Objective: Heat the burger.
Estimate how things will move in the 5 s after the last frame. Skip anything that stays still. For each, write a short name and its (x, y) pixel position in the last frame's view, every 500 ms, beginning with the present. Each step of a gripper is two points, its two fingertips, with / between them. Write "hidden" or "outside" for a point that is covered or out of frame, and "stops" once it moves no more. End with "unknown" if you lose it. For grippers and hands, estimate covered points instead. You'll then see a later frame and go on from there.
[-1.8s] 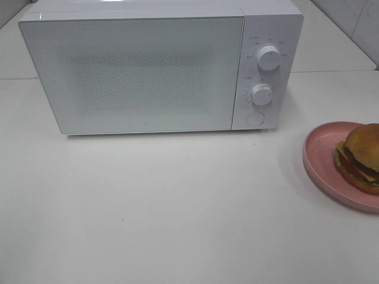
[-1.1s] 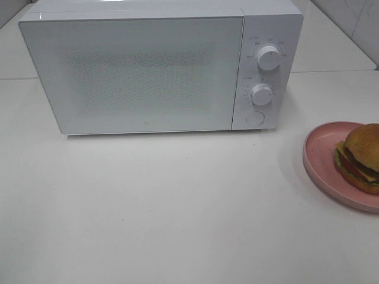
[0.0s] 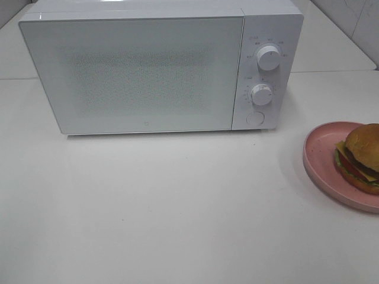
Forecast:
right gripper: outside outside outside outside outside outside outside outside (261, 133)/(258, 101) (255, 134)/(253, 103) (251, 136)/(253, 121)

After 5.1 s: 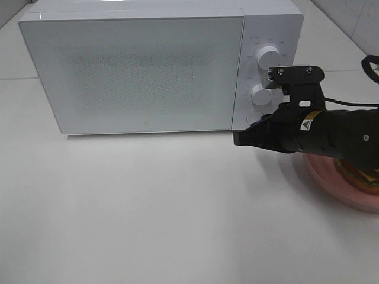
white microwave door: (139, 77) (139, 77) (139, 77) (139, 77) (139, 77) (139, 77) (139, 77) (139, 78) (139, 78) (137, 86) (108, 115)
right gripper: (250, 136)/(253, 125) (244, 125)/(246, 121) (238, 126)/(241, 122) (233, 126)/(235, 123) (227, 127)/(230, 124) (236, 124)/(238, 121) (244, 122)/(246, 119) (248, 121)/(251, 118) (250, 121)/(253, 118) (252, 120)/(255, 118) (251, 118)/(253, 115)

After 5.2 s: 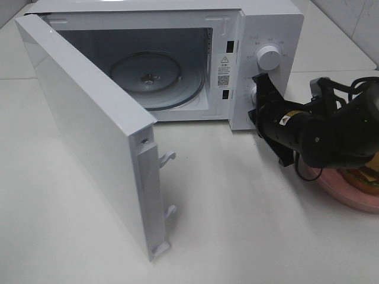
white microwave door: (92, 125) (79, 130) stops
pink plate: (359, 166) (359, 166) (359, 166) (359, 166) (359, 166) (359, 166) (361, 166) (353, 167) (348, 167) (320, 160) (299, 158)
burger: (366, 159) (366, 159) (366, 159) (366, 159) (366, 159) (366, 159) (367, 159) (358, 157) (354, 158) (334, 148) (311, 142)
right gripper: (250, 116)/(252, 113) (256, 131)/(260, 126) (255, 141)/(267, 132) (256, 155)/(288, 142) (293, 174)/(338, 154) (287, 191)/(327, 170) (282, 199)/(320, 176) (301, 189)/(311, 180) (301, 194)/(309, 185) (291, 193)/(298, 184) (289, 195)/(294, 186)

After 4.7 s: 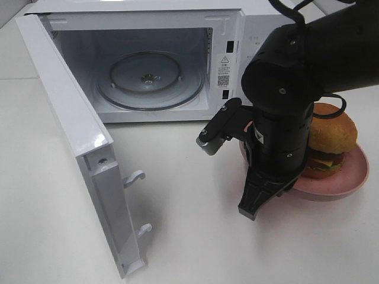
pink plate: (304, 155) (295, 159) (281, 162) (251, 159) (218, 150) (198, 140) (182, 127) (158, 109) (145, 97) (146, 88) (152, 82)
burger: (322, 140) (304, 143) (283, 144) (251, 138) (219, 130) (203, 120) (190, 108) (168, 91) (155, 80) (154, 74) (159, 69)
right gripper: (285, 190)/(292, 182) (291, 198)/(295, 189) (293, 205)/(295, 195) (279, 205)/(279, 194) (260, 196)/(260, 184) (247, 182)/(247, 171) (232, 164)/(232, 155) (205, 142)/(205, 133) (179, 128)/(181, 119) (164, 119)/(167, 110) (160, 112)/(164, 104)

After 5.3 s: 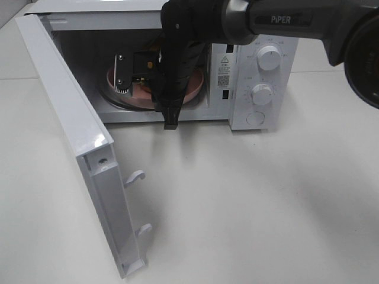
right gripper: (160, 110)/(164, 102) (160, 113)/(167, 103) (158, 117)/(175, 101) (158, 125)/(184, 102) (161, 124)/(191, 101) (165, 124)/(197, 102) (201, 113)/(238, 94) (257, 83)/(299, 67) (338, 64)/(378, 47) outside outside

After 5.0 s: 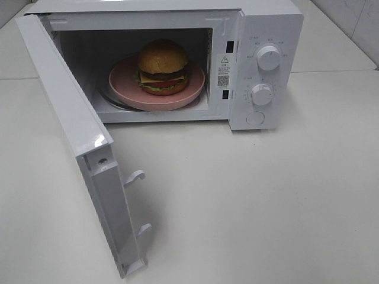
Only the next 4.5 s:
white microwave door: (79, 130) (79, 130) (79, 130) (79, 130) (79, 130) (79, 130) (86, 128) (94, 124) (127, 104) (139, 82)
left gripper: outside outside outside outside outside outside outside (60, 109)/(61, 103) (88, 98)/(89, 92) (140, 92)/(142, 87)

